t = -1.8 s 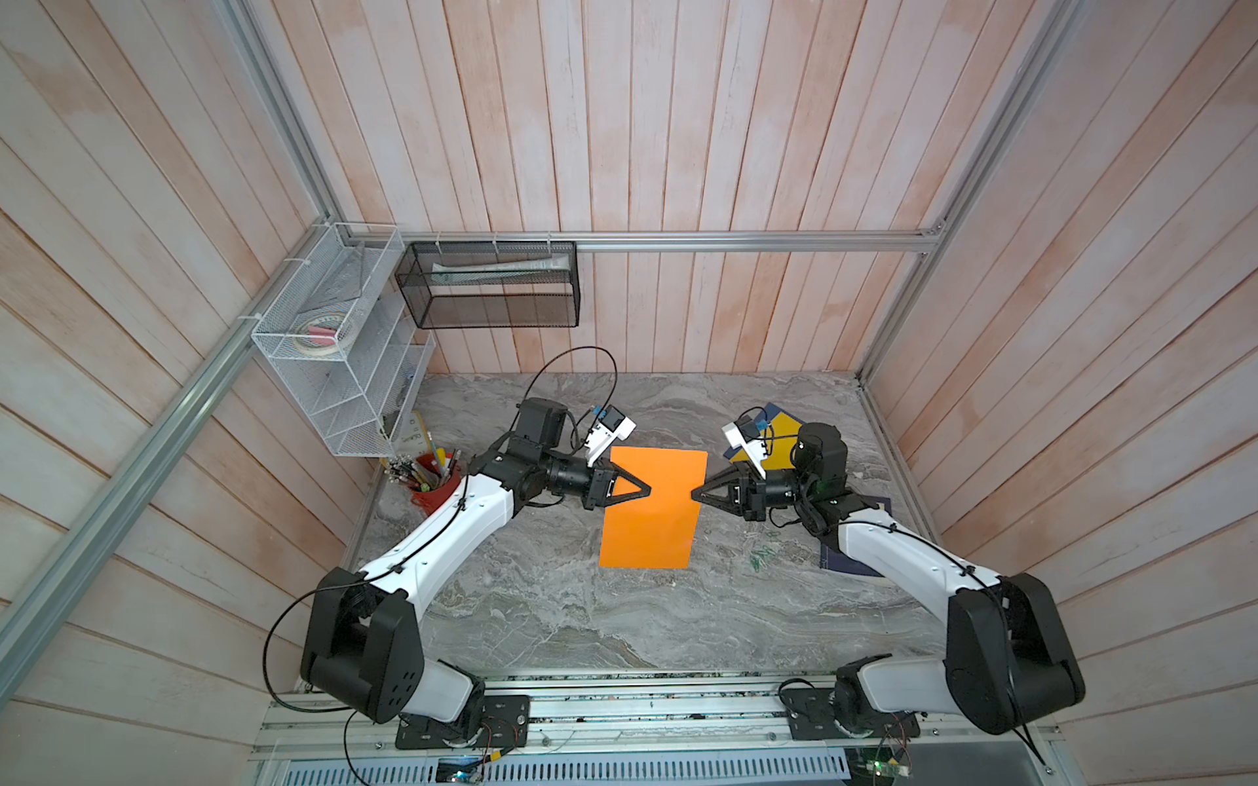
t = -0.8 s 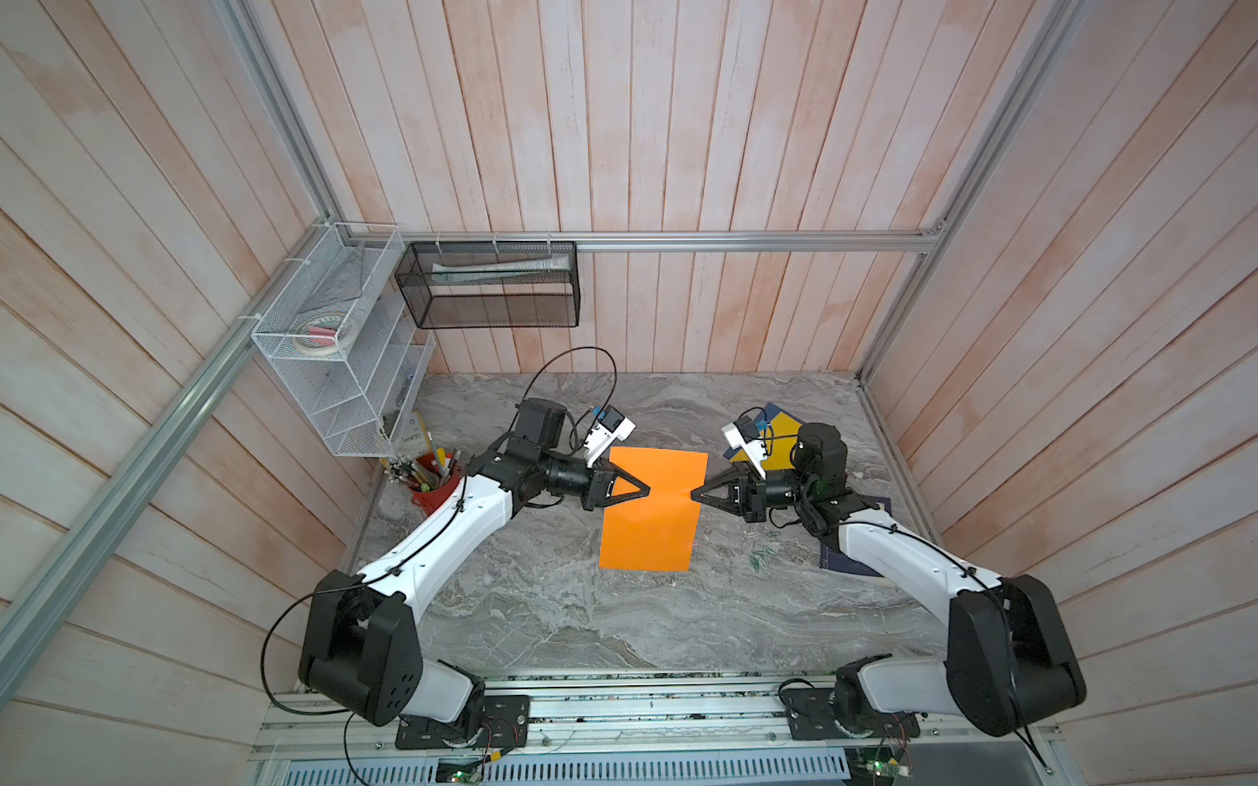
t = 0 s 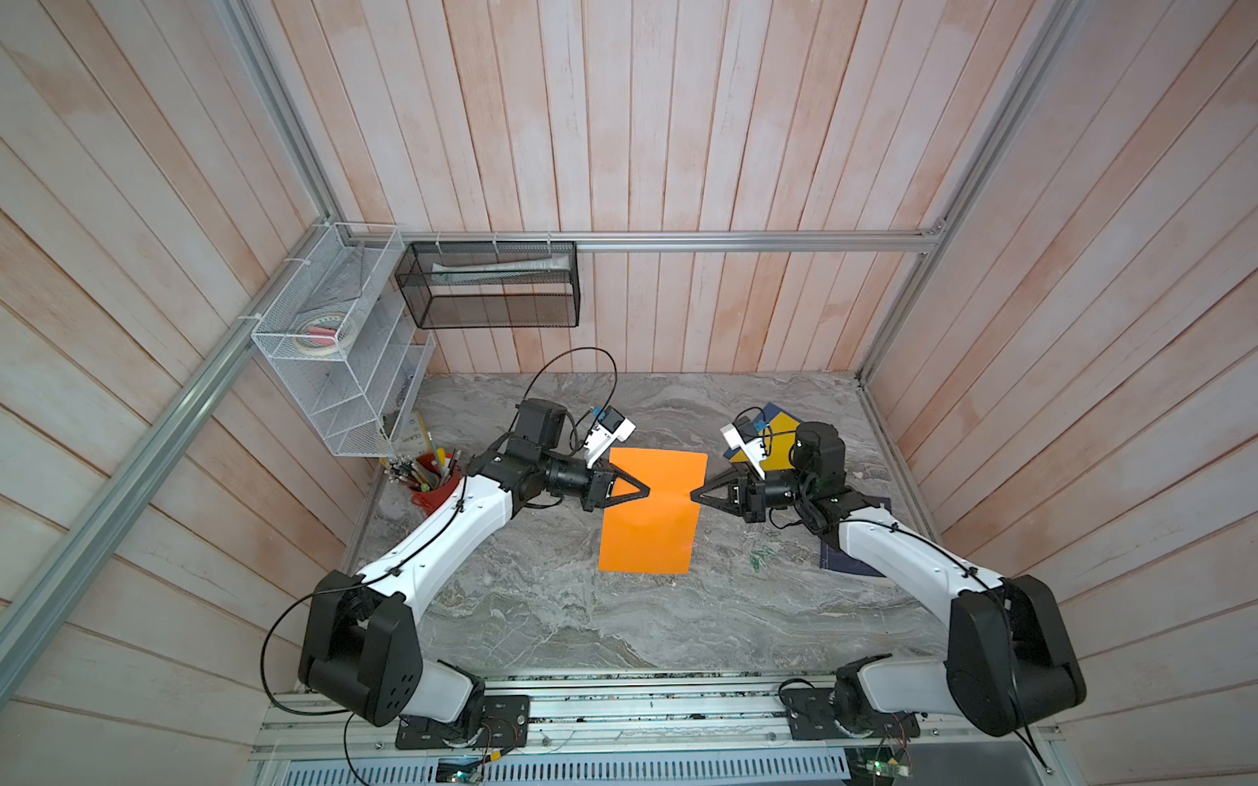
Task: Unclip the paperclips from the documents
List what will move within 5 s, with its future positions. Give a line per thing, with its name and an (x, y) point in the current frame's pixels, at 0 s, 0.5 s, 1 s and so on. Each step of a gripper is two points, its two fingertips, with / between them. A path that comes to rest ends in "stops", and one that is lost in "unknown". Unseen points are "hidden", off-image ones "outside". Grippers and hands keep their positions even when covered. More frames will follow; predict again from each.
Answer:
robot's right gripper: (693, 495)/(692, 494) (693, 497)/(693, 495) (694, 498)/(693, 496) (697, 497)/(697, 495) (718, 498)/(718, 498) (740, 529)/(740, 529) (742, 537)/(743, 537) (740, 540)/(744, 541) (741, 539)/(749, 541) (729, 516)/(742, 516) (706, 508)/(713, 496)

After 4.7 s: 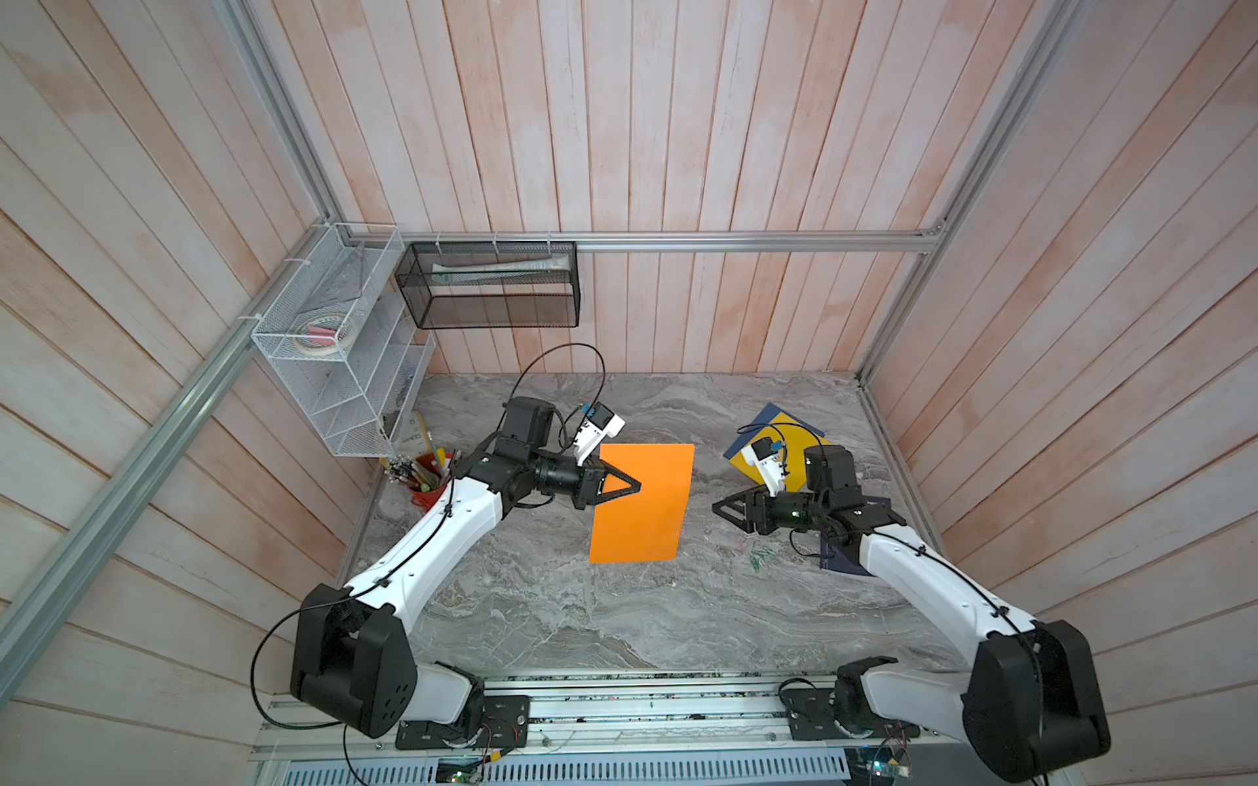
orange paper document: (641, 501) (650, 501) (658, 498) (664, 496) (668, 494) (682, 479) (684, 479) (684, 478) (684, 477) (682, 472) (676, 464)
robot's left gripper: (638, 487)/(639, 487) (645, 488)/(645, 488) (658, 483)/(658, 483) (661, 479)/(661, 479) (659, 473)/(662, 479) (657, 487)/(660, 492) (660, 496)/(663, 500) (661, 496)/(664, 500) (664, 492)/(664, 493) stops
robot's right gripper: (714, 507)/(726, 502) (699, 510)/(702, 495) (689, 507)/(689, 493) (686, 499)/(686, 497) (688, 495)/(688, 494) (703, 482)/(703, 482) (704, 483)/(704, 483) (706, 482)/(706, 482) (704, 482)/(704, 482) (703, 489)/(701, 482) (704, 497)/(702, 488)

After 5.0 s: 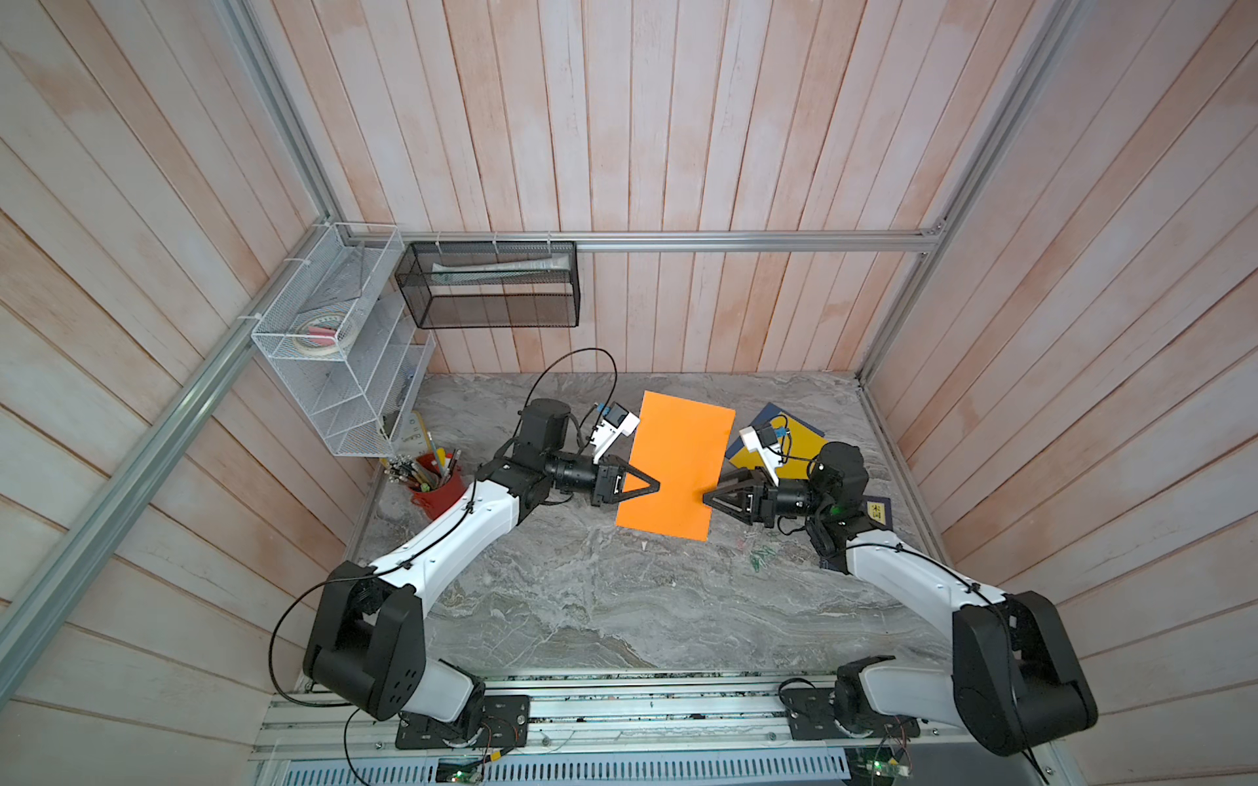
robot's right gripper: (704, 497)/(702, 488) (704, 502)/(701, 494) (703, 505)/(701, 501) (703, 507)/(701, 504) (702, 506)/(702, 506) (702, 507)/(701, 507) (701, 508)/(701, 507) (701, 508)/(700, 507) (701, 511)/(701, 510) (705, 512)/(705, 511) (713, 532)/(713, 532)

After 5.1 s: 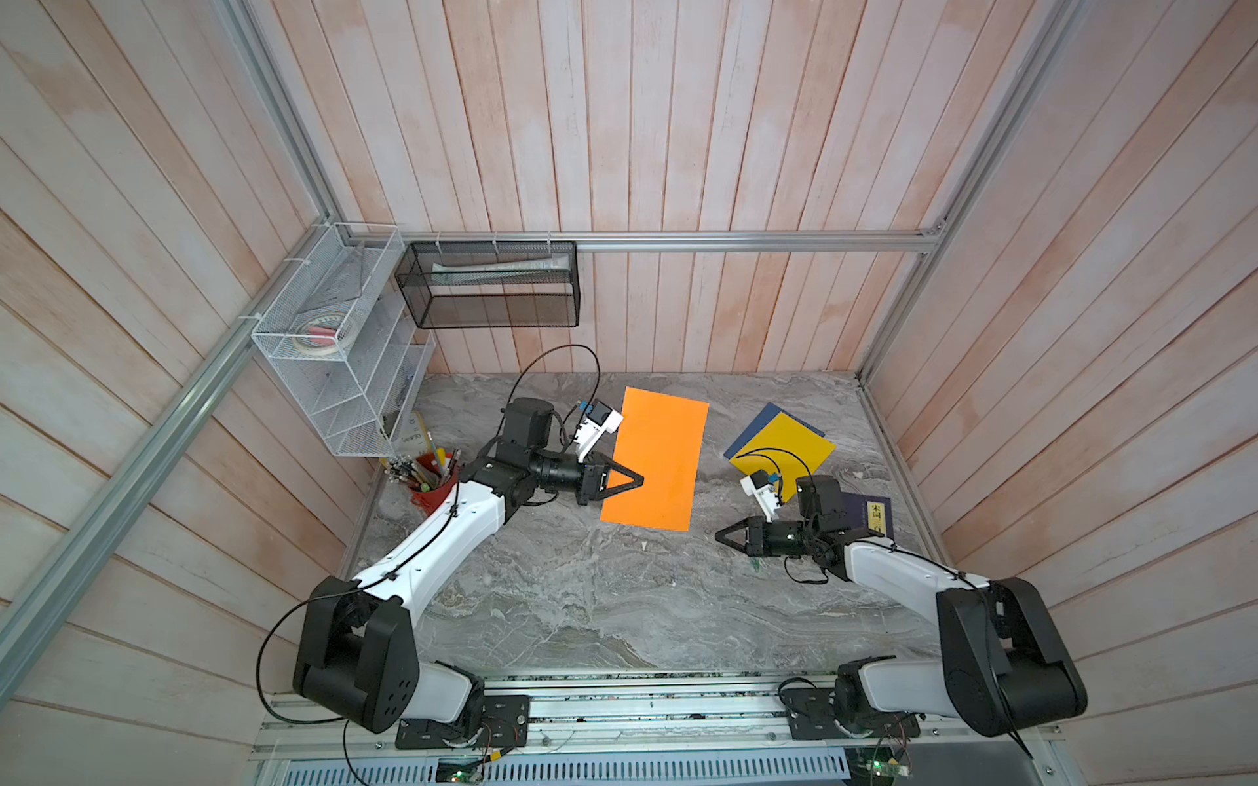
orange paper document: (655, 458) (655, 460) (655, 460) (655, 460) (655, 460) (657, 456) (659, 458) (660, 458) (660, 459) (678, 454) (722, 438)
robot's right gripper: (717, 536)/(717, 536) (732, 556)/(733, 556) (737, 560)/(740, 561) (739, 554)/(749, 556) (727, 502)/(739, 501) (701, 490)/(703, 482) (689, 476)/(688, 468) (688, 470)/(687, 468) (687, 471)/(687, 471) (701, 463)/(701, 463) (738, 441)/(739, 441)

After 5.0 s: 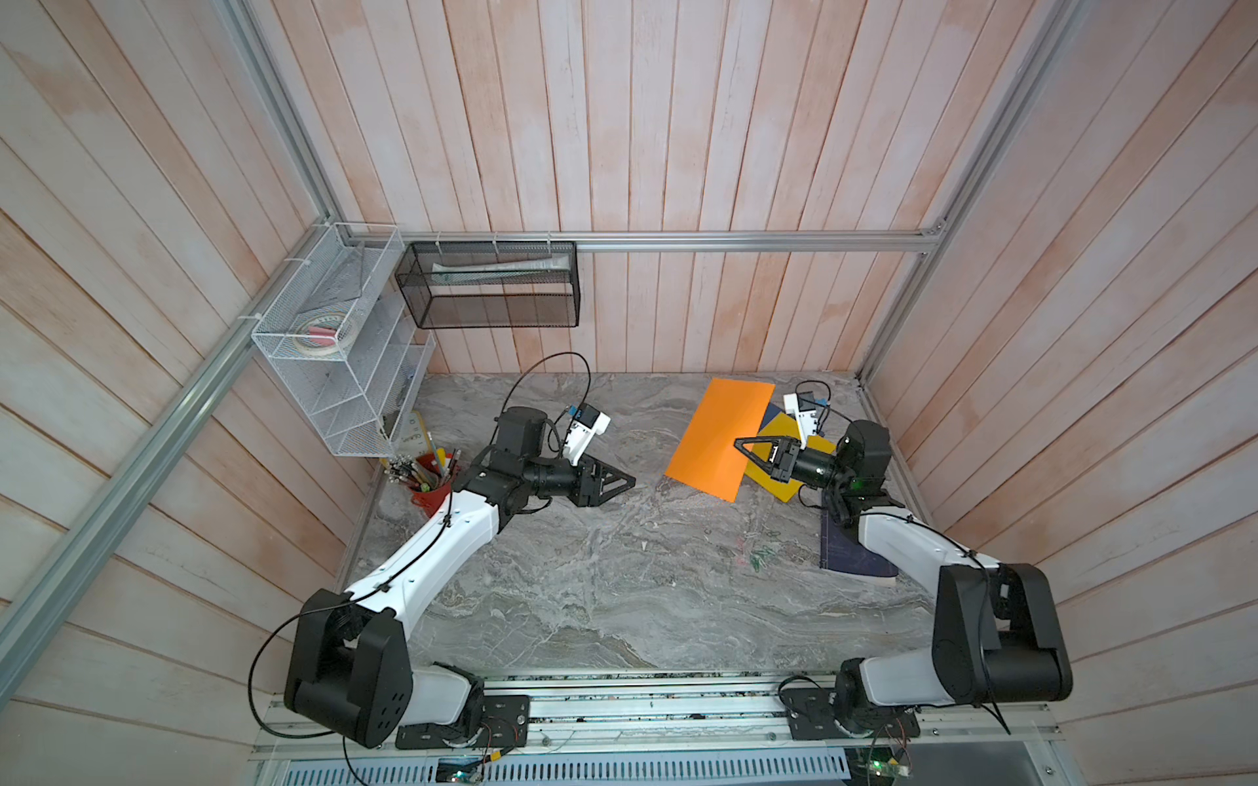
orange paper document: (719, 438) (765, 433) (802, 449) (804, 466) (795, 468) stops
robot's left gripper: (621, 474)/(634, 482) (605, 473)/(625, 482) (600, 471)/(621, 480) (598, 471)/(619, 479) (598, 471)/(619, 479) (598, 470)/(619, 479) (598, 470)/(619, 479) (587, 468)/(611, 475) (533, 472)/(566, 477) (484, 469)/(521, 469) (467, 475)/(504, 473)
robot's right gripper: (736, 442)/(736, 442) (774, 430)/(775, 431) (814, 446)/(814, 446) (820, 475)/(820, 476) (812, 478)/(813, 478) (805, 469)/(813, 477) (813, 467)/(825, 477) (815, 447)/(832, 457) (785, 443)/(815, 446) (789, 462)/(831, 461) (793, 468)/(837, 467)

